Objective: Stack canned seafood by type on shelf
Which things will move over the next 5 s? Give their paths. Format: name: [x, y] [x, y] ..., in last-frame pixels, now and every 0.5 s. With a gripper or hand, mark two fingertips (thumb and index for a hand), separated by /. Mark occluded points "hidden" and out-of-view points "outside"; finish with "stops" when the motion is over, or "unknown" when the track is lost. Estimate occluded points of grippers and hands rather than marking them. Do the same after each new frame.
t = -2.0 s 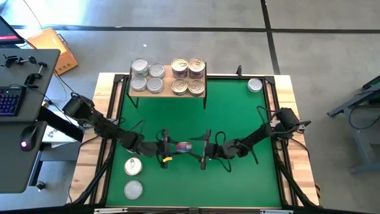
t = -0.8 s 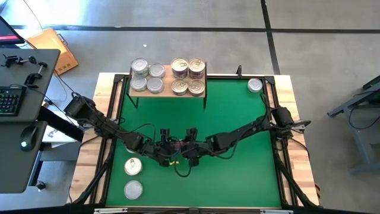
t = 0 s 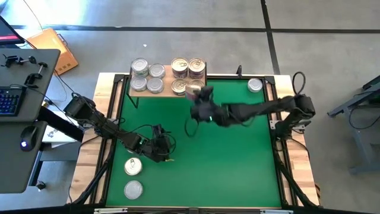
gold-lidded can with red and blue label: [194, 92] [195, 84] stops
small silver can: [255, 85] [255, 85] [255, 85] [255, 85] hidden [255, 85] [255, 85] [254, 85] [250, 88] [240, 100] [232, 110]
robot's right gripper: [193, 99]/[194, 92] [195, 88]/[196, 81] [194, 94]/[196, 83] [197, 95]/[200, 81] [236, 91]/[240, 86] [250, 80]/[250, 80] [253, 80]/[253, 80] [251, 83]/[251, 83] [246, 88]/[246, 88] [235, 102]/[235, 102] [226, 119]/[226, 119]

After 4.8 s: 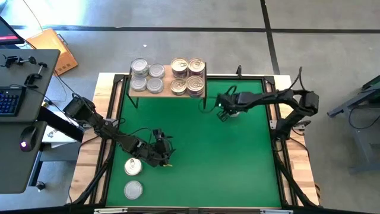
small silver can: [232, 110] hidden [199, 153] [192, 157] [185, 161] [182, 162] [183, 160] [184, 157] [185, 154] [185, 153] hidden
robot's left gripper: [174, 137]/[176, 149] [174, 137]/[176, 149] [183, 143]/[184, 156] [186, 146]/[185, 158] [183, 150]/[183, 160] [182, 155]/[182, 157] [184, 153]/[184, 153] [184, 152]/[184, 152] [184, 152]/[184, 152] [185, 152]/[185, 152] [189, 154]/[189, 154]
robot's right gripper: [230, 111]/[230, 111] [218, 133]/[218, 133] [198, 155]/[198, 155] [179, 165]/[179, 165] [184, 162]/[184, 162] [194, 160]/[194, 160] [194, 160]/[194, 160] [188, 167]/[188, 156] [185, 160]/[183, 148] [190, 158]/[186, 146] [194, 160]/[190, 148]

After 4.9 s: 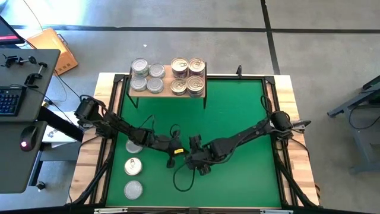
small silver can: hidden hidden [185, 153] [158, 100] [155, 78] [155, 70] stops
human hand: outside outside outside outside [174, 213]/[180, 210] [170, 210]/[178, 209] [168, 206]/[176, 208] [168, 205]/[176, 207] [167, 205]/[175, 206] stops
robot's left gripper: [189, 154]/[189, 154] [187, 152]/[187, 152] [169, 142]/[169, 142] [159, 148]/[159, 148] stops
robot's right gripper: [194, 160]/[191, 148] [192, 158]/[190, 151] [187, 153]/[186, 148] [161, 106]/[162, 100] [155, 72]/[155, 67] [156, 73]/[156, 68] [158, 71]/[159, 66] [158, 72]/[159, 66] [158, 73]/[158, 67] [156, 75]/[157, 69] [156, 78]/[155, 72]

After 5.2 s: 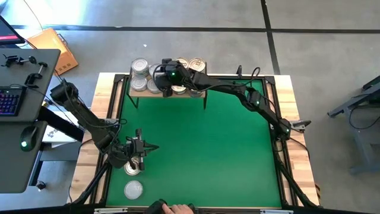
gold pull-tab can: [133, 166] [133, 166] [133, 166] [133, 166] [133, 166] [133, 166] [134, 166] [135, 165] [143, 161] [153, 155] [154, 156]
human hand: [164, 204]/[174, 206] [161, 210]/[170, 211] outside [170, 211]/[175, 213] outside outside outside outside outside outside outside
robot's left gripper: [159, 147]/[159, 147] [159, 147]/[159, 147] [159, 148]/[159, 148] [159, 148]/[159, 148] [159, 148]/[159, 148] [153, 158]/[153, 158] [142, 165]/[142, 165] [125, 175]/[125, 175] [139, 166]/[139, 166] [172, 159]/[172, 159] [154, 153]/[154, 153]
robot's right gripper: [156, 80]/[155, 72] [153, 80]/[153, 71] [162, 76]/[163, 75] [160, 73]/[161, 73] [159, 89]/[159, 89] [170, 145]/[170, 145] [174, 157]/[174, 157] [171, 155]/[171, 155] [181, 145]/[181, 145] [194, 142]/[194, 142] [188, 155]/[188, 155]

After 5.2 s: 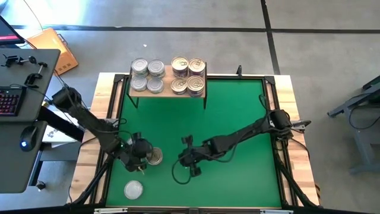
gold pull-tab can: [154, 156] [163, 158] [163, 157] [164, 156] [164, 155] [164, 155] [164, 156] [165, 156] [166, 155] [167, 153] [167, 151]
robot's left gripper: [151, 151]/[151, 151] [167, 152]/[167, 152] [161, 150]/[161, 150] [165, 149]/[165, 149] [165, 148]/[165, 148] [166, 148]/[166, 148] [161, 151]/[161, 151] [156, 159]/[156, 159] [161, 156]/[161, 156] [161, 154]/[161, 154] [160, 152]/[160, 152]
robot's right gripper: [180, 158]/[180, 158] [178, 162]/[177, 157] [177, 164]/[175, 157] [176, 165]/[173, 153] [171, 165]/[168, 154] [173, 158]/[173, 147] [173, 161]/[172, 147] [168, 164]/[166, 149] [169, 163]/[168, 148] [170, 161]/[168, 146] [169, 157]/[169, 142]

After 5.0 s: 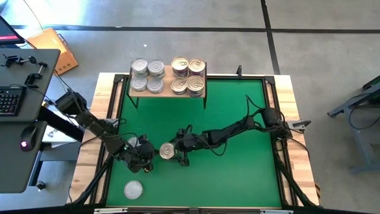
gold pull-tab can: [167, 151] [169, 150] [168, 149] [169, 148] [173, 145] [172, 147] [171, 148] [170, 150] [172, 138] [173, 127] [172, 110]
robot's left gripper: [160, 152]/[160, 152] [161, 154]/[161, 154] [162, 154]/[162, 154] [162, 155]/[162, 155] [156, 149]/[156, 149] [159, 145]/[159, 145] [161, 145]/[161, 145] [166, 145]/[166, 145] [166, 147]/[166, 147] [159, 146]/[159, 146] [159, 144]/[159, 144]
robot's right gripper: [169, 157]/[169, 142] [172, 158]/[173, 143] [171, 158]/[171, 143] [170, 158]/[170, 144] [171, 153]/[172, 140] [176, 155]/[177, 142] [177, 155]/[177, 142] [170, 154]/[166, 141] [174, 154]/[171, 144] [178, 148]/[177, 142] [168, 96]/[169, 89]

